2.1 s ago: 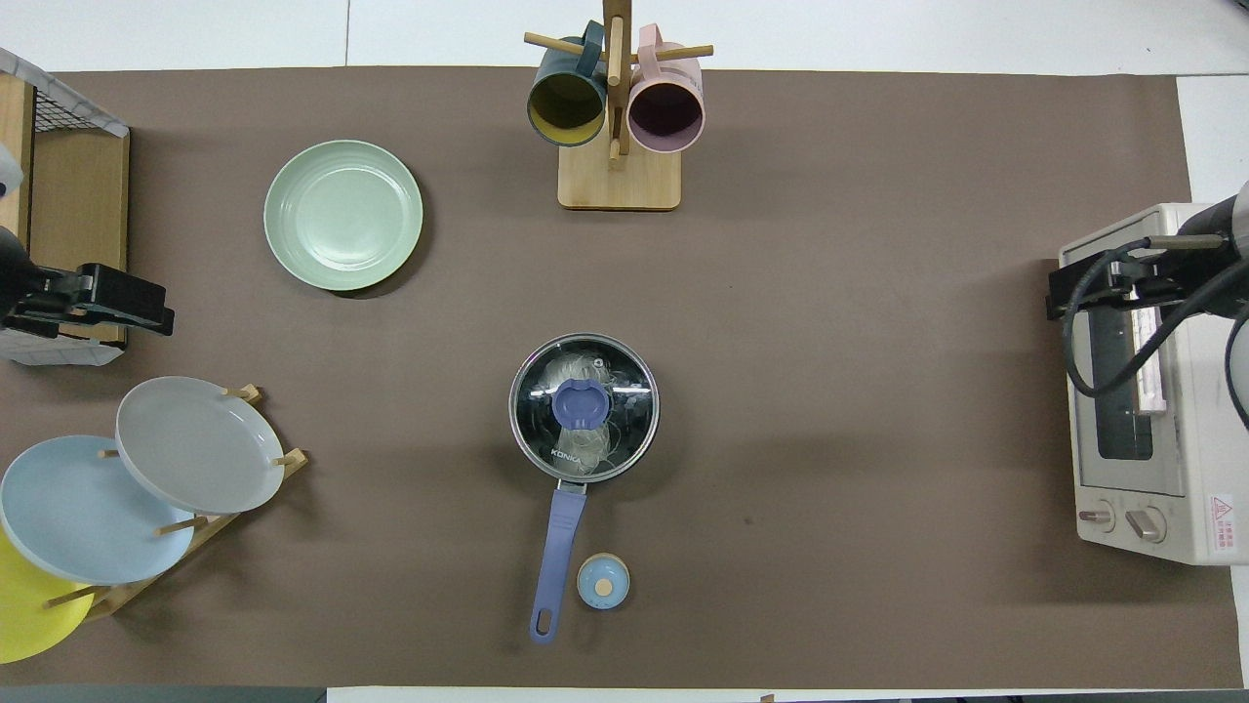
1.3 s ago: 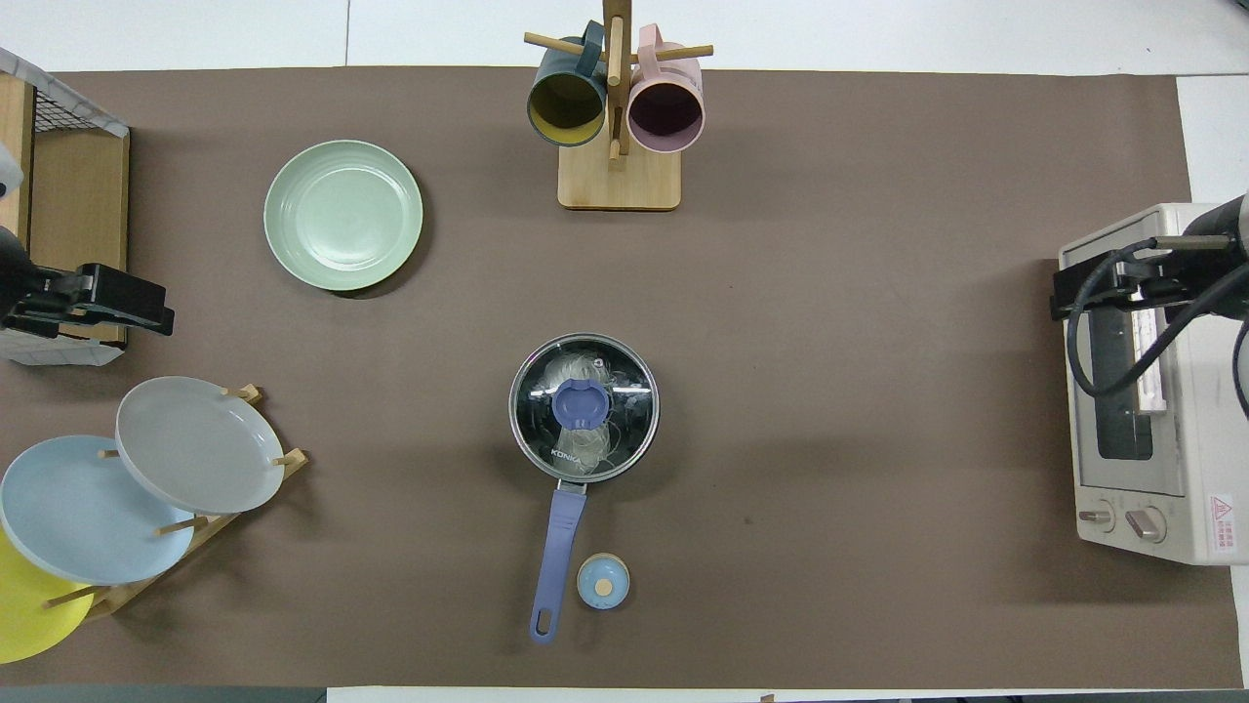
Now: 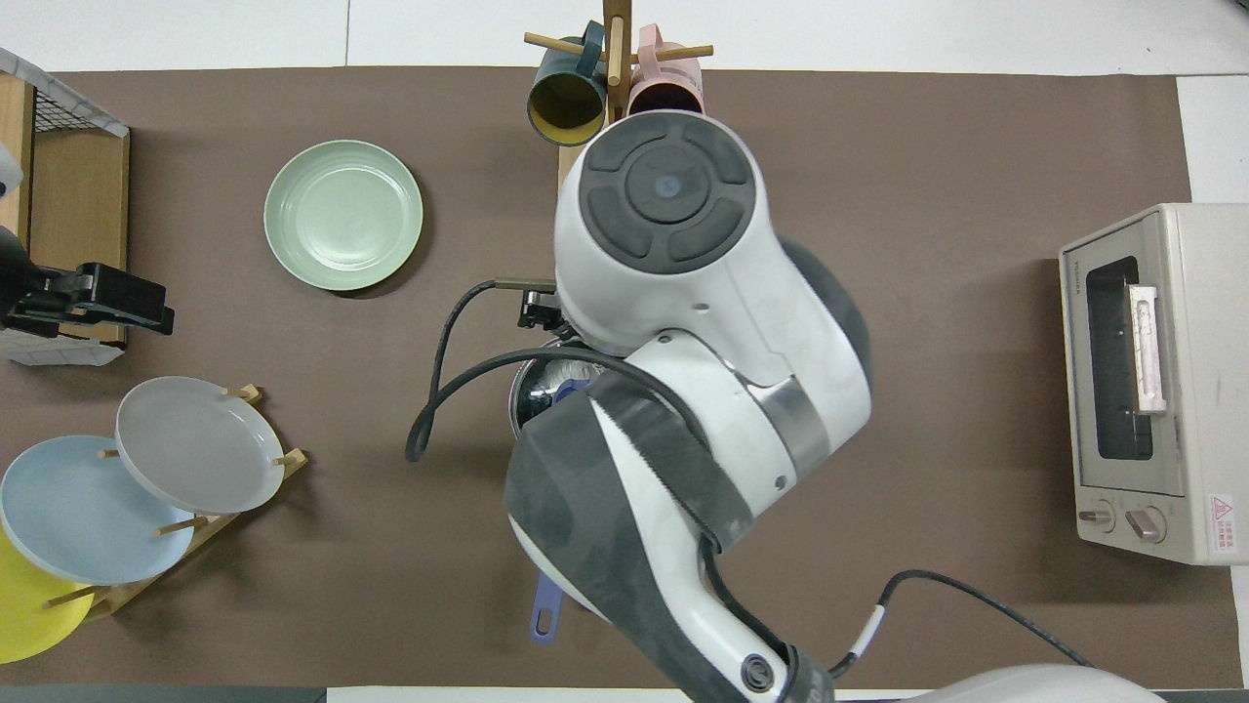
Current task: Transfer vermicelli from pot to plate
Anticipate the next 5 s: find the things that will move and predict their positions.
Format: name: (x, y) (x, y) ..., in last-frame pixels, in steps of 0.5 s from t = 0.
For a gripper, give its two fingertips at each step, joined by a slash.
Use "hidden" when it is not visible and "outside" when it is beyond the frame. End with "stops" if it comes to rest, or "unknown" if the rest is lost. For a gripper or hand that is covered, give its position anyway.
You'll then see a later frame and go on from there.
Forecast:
glass lid with blue knob: (584, 406) (584, 406) (584, 406) hidden hidden hidden hidden (664, 326) (802, 259) (885, 269) (885, 297)
robot's left gripper: (158, 318)/(50, 322) (157, 311)/(49, 314) (156, 302)/(48, 306) (156, 300)/(47, 304) (156, 299)/(47, 303) (156, 298)/(47, 302) (159, 298)/(50, 301) (178, 300)/(70, 300) (410, 331)/(311, 336) (606, 399)/(526, 408) (623, 413)/(550, 420)
robot's right gripper: (657, 335)/(562, 325) (622, 372)/(538, 366) (627, 396)/(548, 394) (623, 404)/(546, 402) (624, 406)/(549, 405) (617, 406)/(556, 405) (613, 403)/(559, 403) (689, 320)/(630, 322) (873, 231)/(818, 241) (919, 265)/(870, 274) (921, 289)/(873, 297)

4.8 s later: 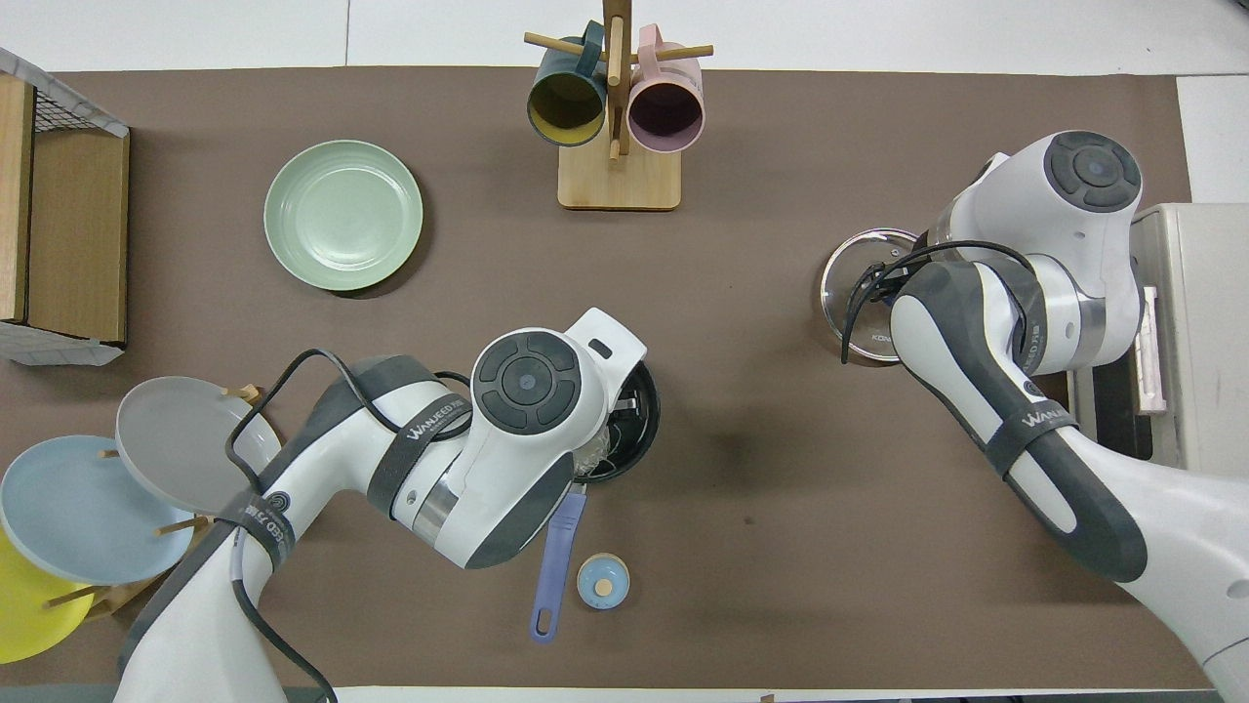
white vermicelli bundle: hidden hidden hidden (571, 404) (472, 344) (340, 260) (323, 226) (344, 223) (355, 224) stops
robot's left gripper: (616, 407)/(542, 415) (625, 416)/(555, 423) (605, 418)/(575, 420) (582, 404)/(571, 405) (490, 358)/(477, 359) (300, 265)/(287, 266) (316, 228)/(305, 228) (338, 228)/(328, 228) (346, 224)/(316, 224) (323, 208)/(247, 206) (219, 224)/(127, 225)
robot's right gripper: (921, 285)/(874, 293) (935, 281)/(867, 292) (1004, 254)/(922, 267) (1060, 246)/(970, 256) (1133, 255)/(1034, 262) (1144, 258)/(1043, 266) (1171, 265)/(1068, 269) (1162, 276)/(1060, 282) (1203, 280)/(1096, 283) stops

